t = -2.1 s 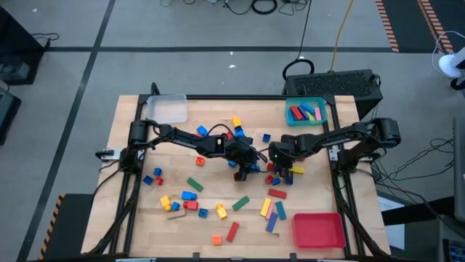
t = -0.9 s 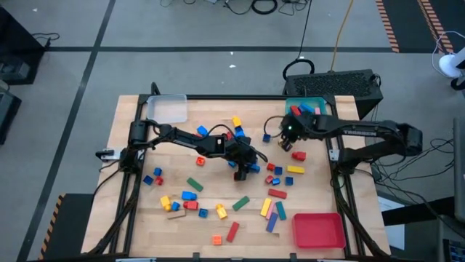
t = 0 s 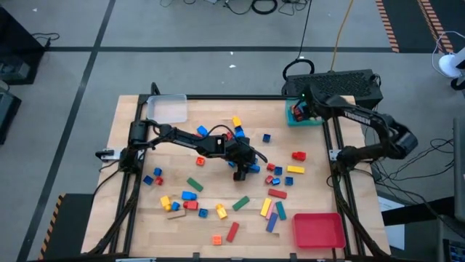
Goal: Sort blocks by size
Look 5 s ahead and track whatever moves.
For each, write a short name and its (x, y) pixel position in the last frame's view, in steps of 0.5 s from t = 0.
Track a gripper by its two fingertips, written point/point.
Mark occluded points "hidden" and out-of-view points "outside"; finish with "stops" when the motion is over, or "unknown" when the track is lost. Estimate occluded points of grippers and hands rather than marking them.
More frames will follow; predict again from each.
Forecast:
yellow wooden block: (296, 170) (296, 170) (296, 170) (296, 170) (296, 170) hidden hidden hidden (280, 167) (279, 155) (278, 144)
small red toy brick: (270, 167) (270, 167) (270, 167) (270, 167) (270, 167) (270, 167) (270, 167) (268, 165) (259, 159) stops
small blue toy brick: (278, 171) (278, 171) (278, 171) (278, 171) (278, 171) (278, 171) (278, 171) (275, 171) (261, 172) stops
robot's left gripper: (255, 159)/(254, 169) (255, 159)/(254, 170) (254, 158)/(253, 169) (255, 164)/(253, 174) stops
robot's right gripper: (308, 110)/(312, 109) (306, 112)/(313, 110) (306, 119)/(312, 115) (294, 137)/(298, 132) (291, 162)/(293, 155) (298, 172)/(299, 164) (298, 177)/(300, 167) (297, 174)/(298, 171) (278, 170)/(279, 167) (276, 153)/(278, 151) (278, 146)/(281, 144)

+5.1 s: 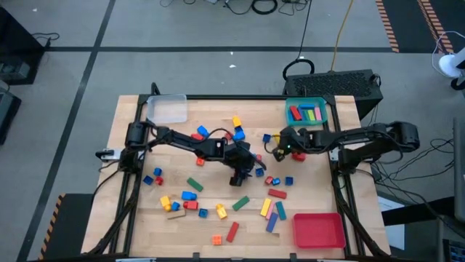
yellow wooden block: (278, 141) hidden hidden hidden hidden hidden (313, 113) stops
long blue toy brick: hidden hidden (243, 172) (243, 172) (243, 172) (243, 172) (243, 172) (238, 172) (233, 172) stops
small red toy brick: hidden hidden (238, 177) (238, 177) (238, 177) (238, 177) (238, 177) (233, 178) (228, 180) stops
robot's left gripper: (254, 165)/(252, 175) (255, 154)/(253, 164) (256, 141)/(253, 152) (260, 131)/(258, 141) (259, 132)/(257, 142) (255, 147)/(252, 156) (248, 158)/(246, 169) (228, 160)/(231, 171) (194, 176)/(197, 188) (186, 204)/(187, 216) (181, 206)/(182, 218)
robot's right gripper: (279, 145)/(281, 143) (294, 130)/(298, 128) (306, 119)/(310, 119) (311, 113)/(314, 113) (310, 112)/(318, 112) (300, 107)/(308, 106) (281, 126)/(288, 121) (277, 141)/(282, 133) (273, 141)/(279, 134) (263, 143)/(269, 136) (258, 151)/(264, 144)

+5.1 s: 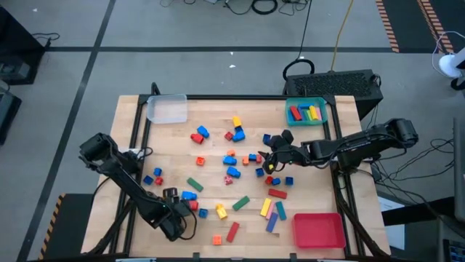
robot's left gripper: (180, 206)/(181, 218) (180, 208)/(181, 214) (186, 202)/(186, 208) (200, 187)/(200, 192) (219, 179)/(218, 184) (229, 179)/(228, 183) (230, 178)/(228, 183) (230, 178)/(228, 183) (230, 171)/(228, 179) (224, 159)/(223, 167) (218, 156)/(218, 164)
robot's right gripper: (258, 151)/(264, 144) (259, 155)/(264, 147) (260, 159)/(263, 150) (256, 168)/(257, 158) (244, 176)/(242, 166) (235, 183)/(231, 175) (230, 183)/(227, 177) (229, 180)/(228, 179) (231, 172)/(231, 170) (245, 158)/(244, 156) (277, 128)/(278, 127)

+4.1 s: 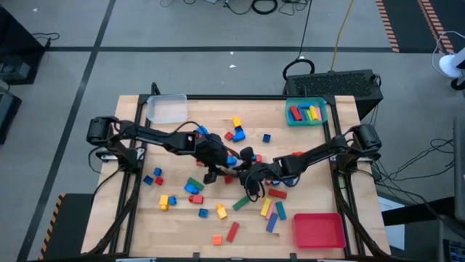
tan wooden block: (229, 171) hidden hidden hidden hidden hidden hidden hidden hidden hidden (305, 114)
long blue toy brick: (191, 189) (191, 189) (191, 189) (191, 189) (191, 189) (191, 189) (191, 189) (191, 189) (186, 188) (179, 188) (174, 187)
robot's left gripper: (228, 169)/(227, 176) (222, 157)/(222, 165) (220, 155)/(220, 163) (223, 152)/(223, 160) (222, 148)/(223, 156) (230, 155)/(231, 163) (237, 166)/(237, 174) (234, 180)/(235, 188) (209, 183)/(210, 191) (192, 179)/(191, 187) (187, 179)/(185, 187)
robot's right gripper: (234, 170)/(233, 168) (249, 153)/(249, 151) (283, 125)/(285, 123) (301, 114)/(303, 113) (307, 112)/(309, 111) (306, 112)/(313, 110) (294, 112)/(301, 109) (284, 125)/(290, 120) (280, 134)/(286, 128) (276, 137)/(282, 131) (272, 139)/(278, 133)

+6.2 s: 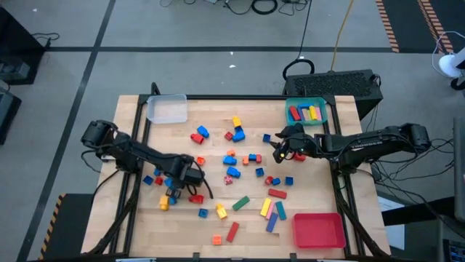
green wooden block: hidden hidden hidden (247, 159) (248, 159) (255, 147) hidden hidden hidden hidden hidden
robot's left gripper: (185, 176)/(184, 180) (210, 163)/(209, 167) (244, 155)/(245, 160) (251, 155)/(252, 160) (251, 157)/(251, 162) (246, 150)/(246, 163) (236, 153)/(237, 166) (237, 164)/(239, 176) (240, 173)/(241, 185) (239, 178)/(240, 190) (240, 185)/(243, 197)
robot's right gripper: (269, 142)/(275, 135) (261, 151)/(265, 143) (246, 166)/(249, 156) (243, 167)/(245, 157) (242, 164)/(243, 160) (246, 153)/(247, 150) (277, 120)/(280, 118) (298, 109)/(301, 107) (304, 111)/(309, 109) (299, 109)/(307, 107) (287, 121)/(292, 118)

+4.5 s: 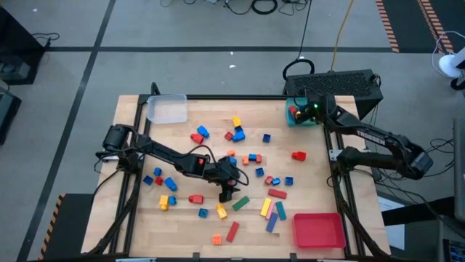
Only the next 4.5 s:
green wooden block: (240, 203) (240, 203) (240, 202) (240, 202) hidden hidden hidden (258, 180) (257, 180) (265, 164)
robot's left gripper: (239, 178)/(240, 190) (240, 185)/(243, 197) (242, 193)/(246, 205) (238, 193)/(242, 203) (242, 190)/(243, 195) (250, 183)/(251, 187) (254, 178)/(254, 182) (257, 179)/(257, 183) (257, 179)/(257, 184) (248, 177)/(249, 187)
robot's right gripper: (299, 109)/(307, 107) (287, 121)/(292, 118) (280, 137)/(283, 134) (276, 147)/(278, 144) (267, 171)/(267, 168) (259, 185)/(258, 181) (259, 187)/(257, 176) (258, 183)/(257, 175) (257, 181)/(257, 178) (261, 170)/(261, 168)

